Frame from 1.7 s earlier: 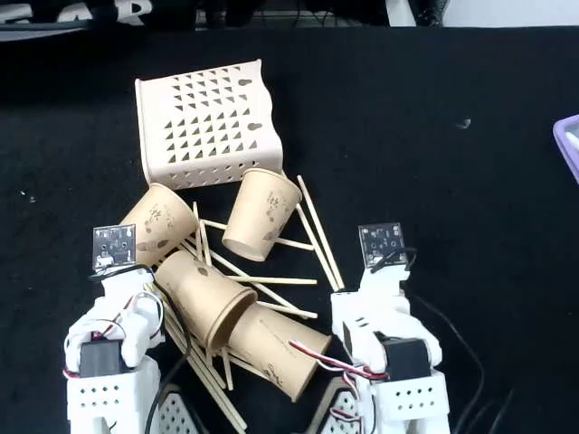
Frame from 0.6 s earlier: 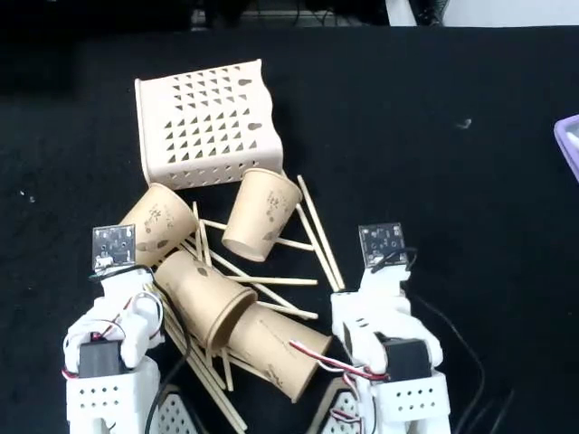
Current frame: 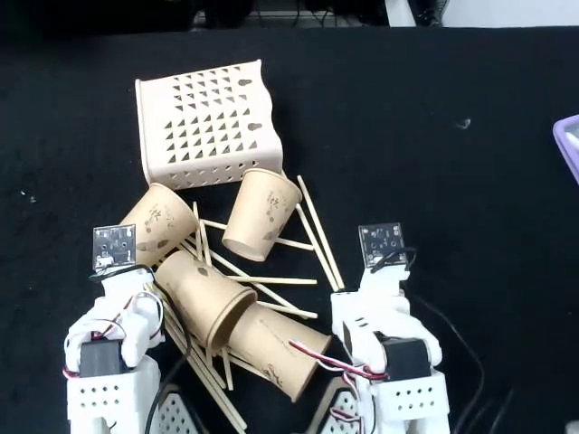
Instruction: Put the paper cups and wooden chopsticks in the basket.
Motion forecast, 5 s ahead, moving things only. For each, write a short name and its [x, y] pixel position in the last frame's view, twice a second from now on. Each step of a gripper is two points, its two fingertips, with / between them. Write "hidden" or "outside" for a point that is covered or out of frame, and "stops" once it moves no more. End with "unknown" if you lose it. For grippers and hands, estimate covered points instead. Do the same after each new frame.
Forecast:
left gripper: [141, 306]/[150, 306] [141, 306]/[150, 306] [141, 306]/[150, 306] [141, 306]/[150, 306] [145, 302]/[155, 302] [102, 310]/[116, 306] [33, 288]/[55, 274] [4, 246]/[21, 209] [16, 212]/[56, 193] [53, 182]/[96, 174] [88, 147]/[123, 142]
right gripper: [355, 304]/[365, 303] [355, 304]/[365, 303] [355, 304]/[365, 303] [355, 304]/[365, 303] [355, 304]/[365, 303] [355, 288]/[368, 287] [353, 239]/[379, 236] [392, 186]/[431, 174] [335, 121]/[380, 115] [329, 141]/[367, 138] [330, 162]/[364, 159]

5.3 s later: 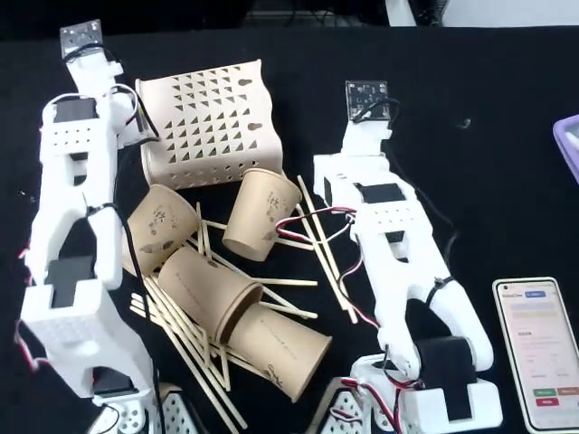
beige plastic basket: [209, 125] [211, 125] [210, 125] [188, 115] [112, 122] [112, 122] [112, 122] [125, 122] [190, 123] [209, 122] [199, 118]
left gripper: [109, 125]/[138, 121] [114, 128]/[143, 122] [127, 115]/[143, 112] [101, 118]/[123, 114] [22, 139]/[55, 126] [31, 111]/[66, 98] [79, 116]/[106, 107] [109, 128]/[121, 122] [164, 129]/[175, 127] [175, 127]/[186, 125] [172, 119]/[183, 116]
right gripper: [329, 172]/[362, 169] [329, 172]/[362, 169] [329, 172]/[362, 169] [325, 173]/[357, 170] [308, 179]/[341, 174] stops

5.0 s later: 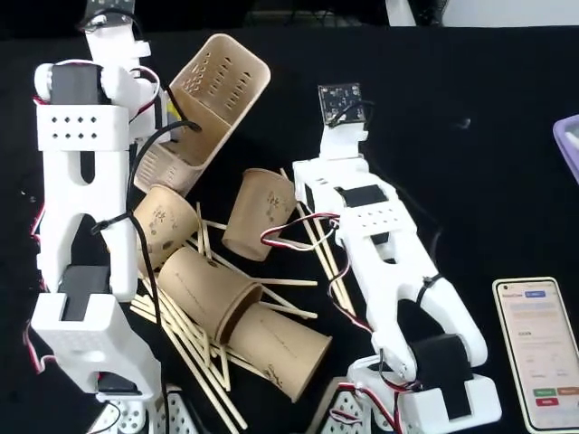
beige plastic basket: [199, 118] [187, 113] [209, 141] [190, 137] [184, 127] [179, 120] stops
brown paper cup: [261, 213] [261, 213] [259, 220] [262, 225] [260, 223] [259, 220] [259, 219] [259, 219] [259, 219] [243, 223] [243, 223]
left gripper: [172, 119]/[183, 116] [170, 141]/[180, 137] [155, 136]/[165, 132] [136, 135]/[147, 130] [128, 130]/[142, 123] [109, 111]/[133, 98] [86, 77]/[119, 60] [50, 185]/[89, 175] [89, 242]/[123, 235] [109, 268]/[131, 261] [104, 269]/[124, 263]
right gripper: [308, 179]/[341, 174] [308, 179]/[341, 174] [309, 179]/[341, 174] [310, 180]/[342, 175] [311, 182]/[343, 177] [312, 183]/[344, 177] [312, 183]/[344, 177] [312, 183]/[344, 177] [312, 183]/[344, 177] [286, 208]/[316, 194] [298, 232]/[323, 210]

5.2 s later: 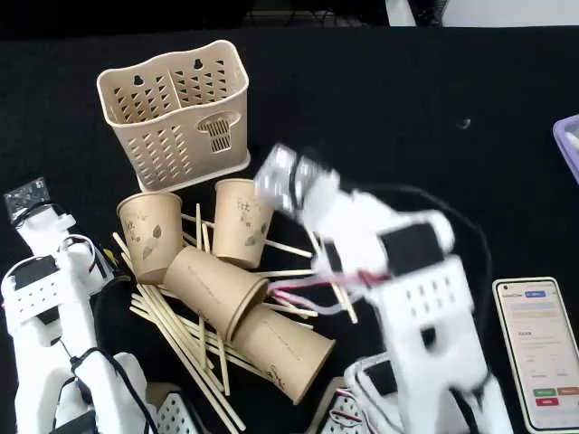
beige plastic basket: [178, 118] [178, 118] [178, 118] [178, 118] [178, 118] [178, 118] [178, 118] [178, 118] [177, 122] [186, 135] [191, 143]
brown paper cup: [242, 222] [246, 224] [250, 225] [253, 226] [241, 225] [233, 225] [233, 225] [233, 224] [233, 224] [234, 227] [240, 237]
brown paper cup: [216, 292] [216, 292] [216, 292] [216, 292] [216, 292] [216, 292] [216, 292] [216, 292] [216, 292] [214, 295] [205, 307]
brown paper cup: [281, 351] [281, 351] [281, 351] [281, 351] [281, 351] [281, 351] [281, 351] [281, 351] [281, 351] [280, 352] [273, 365]
left gripper: [102, 269]/[121, 264] [102, 269]/[121, 264] [102, 269]/[121, 264] [102, 269]/[121, 264] [102, 269]/[121, 264] [101, 243]/[122, 236] [98, 176]/[124, 166] [95, 108]/[127, 96] [120, 114]/[135, 109] [132, 124]/[144, 123] [135, 130]/[147, 128]
right gripper: [302, 242]/[326, 217] [299, 218]/[324, 200] [296, 194]/[323, 183] [292, 170]/[321, 166] [287, 182]/[316, 176] [289, 194]/[318, 187] [302, 206]/[329, 200] [315, 217]/[340, 212] stops

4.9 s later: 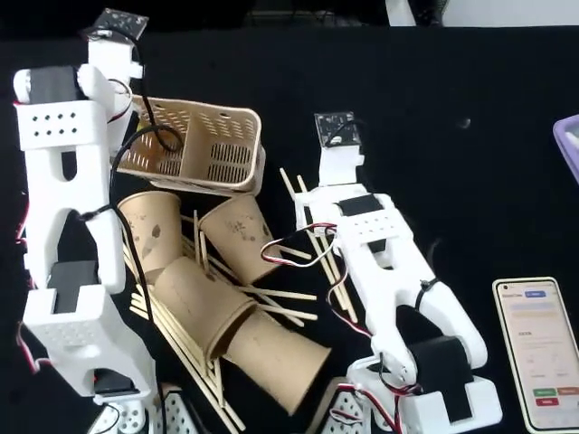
beige plastic basket: [190, 146] [192, 133] [191, 136] [194, 144] [194, 147] [192, 147] [188, 146] stops
brown paper cup: [151, 235] [151, 235] [151, 235] [151, 235] [150, 237] [147, 240] [144, 243] [142, 244] [142, 244] [146, 259] [156, 286]
brown paper cup: [204, 307] [209, 304] [212, 301] [212, 301] [211, 303] [210, 305] [210, 307] [210, 307] [210, 307] [219, 316] [233, 347]
brown paper cup: [277, 359] [263, 383] [263, 383] [263, 383] [263, 383] [263, 383] [263, 383] [263, 383] [263, 383] [272, 391] [281, 405]
left gripper: [136, 133]/[147, 132] [134, 121]/[147, 118] [133, 125]/[145, 122] [139, 141]/[150, 136] [139, 148]/[152, 142] [106, 165]/[127, 154] [64, 184]/[96, 168] [62, 193]/[95, 178] [87, 195]/[114, 184] [102, 228]/[129, 219] [122, 250]/[148, 244]

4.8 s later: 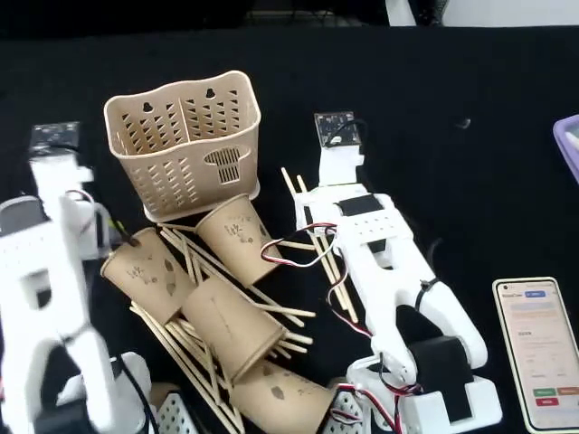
brown paper cup: [149, 275] [163, 297] [163, 297] [163, 297] [163, 297] [163, 297] [163, 297] [163, 297] [161, 298] stops
brown paper cup: [239, 239] [239, 239] [239, 239] [239, 239] [239, 239] [239, 239] [239, 239] [239, 239] [263, 254] [294, 277] [320, 296]
brown paper cup: [233, 327] [233, 366] stops
left gripper: [109, 248]/[137, 241] [136, 256]/[159, 252] [139, 269]/[159, 269] [147, 263]/[171, 262] [162, 236]/[201, 232] [195, 233]/[240, 231] [191, 233]/[228, 213] [191, 233]/[221, 201] [210, 254]/[243, 228] [249, 277]/[283, 261] [296, 293]/[323, 284]
right gripper: [315, 217]/[340, 212] [322, 213]/[347, 209] [349, 212]/[373, 205] [338, 267]/[357, 247] [299, 281]/[319, 264] [313, 269]/[337, 258] [313, 269]/[337, 258] [313, 269]/[337, 258] [315, 269]/[339, 258] [337, 265]/[361, 258] [370, 259]/[394, 258]

